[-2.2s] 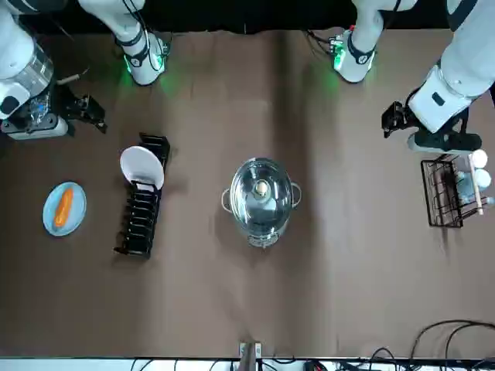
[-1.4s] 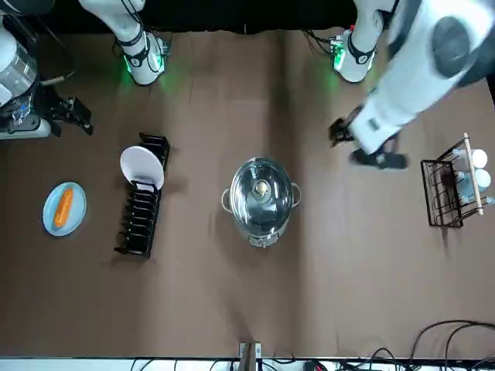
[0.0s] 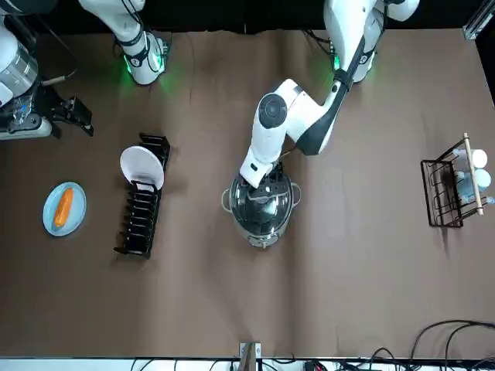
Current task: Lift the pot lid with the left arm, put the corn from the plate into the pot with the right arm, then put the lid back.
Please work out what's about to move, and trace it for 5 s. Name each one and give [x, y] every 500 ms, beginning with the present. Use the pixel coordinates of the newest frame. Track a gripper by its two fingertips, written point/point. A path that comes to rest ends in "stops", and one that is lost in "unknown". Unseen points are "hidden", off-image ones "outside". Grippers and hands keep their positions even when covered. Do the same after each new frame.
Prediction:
glass pot lid: [261, 196] [261, 196] [261, 196] [261, 196] [261, 196] [266, 200] [290, 206] [322, 212] [354, 219] stops
left gripper: [92, 135]/[90, 128] [94, 132]/[92, 125] [91, 133]/[88, 126] [79, 133]/[76, 127] [73, 134]/[71, 127] [74, 135]/[72, 128] [79, 148]/[76, 141] [84, 167]/[82, 159] [90, 185]/[87, 178] [83, 198]/[81, 191] [74, 211]/[72, 203]
right gripper: [254, 188]/[268, 183] [255, 189]/[268, 184] [257, 189]/[266, 185] [258, 189]/[265, 185] [258, 189]/[265, 185] [262, 192]/[270, 189] [286, 198]/[294, 195] [319, 204]/[327, 201] [352, 211]/[360, 208] stops

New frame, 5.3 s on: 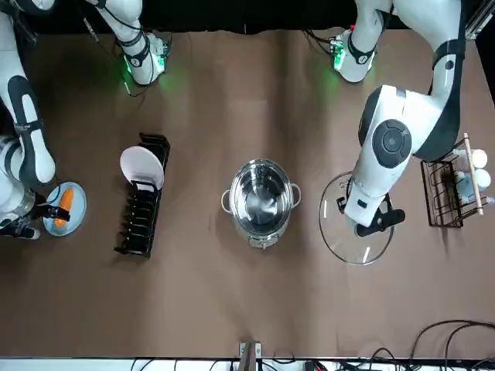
orange corn cob: [63, 207] [64, 207] [67, 206] [74, 191] [125, 177] [183, 170] [230, 171] [251, 177] [257, 185] [262, 194] [262, 198]
left gripper: [68, 219]/[67, 211] [69, 212]/[67, 205] [72, 211]/[70, 203] [82, 197]/[79, 191] [133, 184]/[130, 175] [192, 176]/[190, 168] [238, 173]/[236, 166] [259, 176]/[257, 169] [264, 182]/[260, 177] [270, 189]/[263, 185] [268, 190]/[259, 182]

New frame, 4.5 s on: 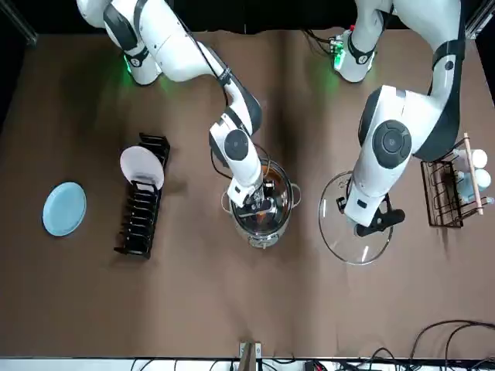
glass pot lid: [357, 218] [351, 216] [336, 210] [297, 203] [269, 202] [262, 204] [261, 202] [260, 200] [261, 199] stops
left gripper: [270, 189]/[264, 185] [267, 190]/[258, 182] [252, 192]/[249, 183] [170, 191]/[168, 181] [104, 165]/[102, 157] [78, 146]/[76, 138] [71, 138]/[69, 131] [67, 133]/[65, 126] [67, 132]/[64, 124] [61, 129]/[59, 121] [60, 129]/[57, 122]
right gripper: [356, 210]/[364, 207] [350, 208]/[358, 205] [335, 202]/[343, 199] [295, 194]/[303, 191] [266, 193]/[274, 190] [259, 195]/[266, 192] [257, 193]/[265, 190] [256, 191]/[264, 188] stops

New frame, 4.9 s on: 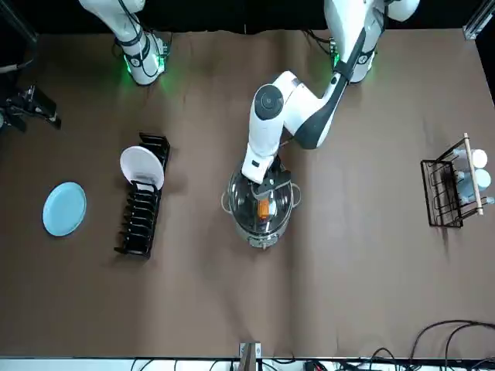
right gripper: [257, 188]/[265, 185] [258, 189]/[265, 185] [258, 189]/[265, 185] [258, 189]/[265, 185] [257, 189]/[266, 184] [256, 189]/[267, 184] [254, 190]/[268, 183] [254, 189]/[268, 182] [255, 187]/[268, 180] [280, 183]/[284, 175] [325, 174]/[322, 165]

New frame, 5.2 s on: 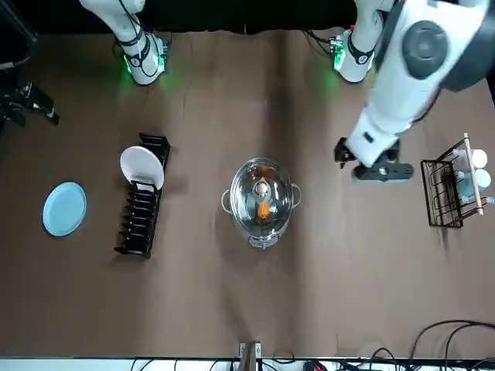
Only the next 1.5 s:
right gripper: [341, 169]/[339, 160] [394, 139]/[396, 130] [403, 130]/[405, 121] [400, 133]/[401, 124]

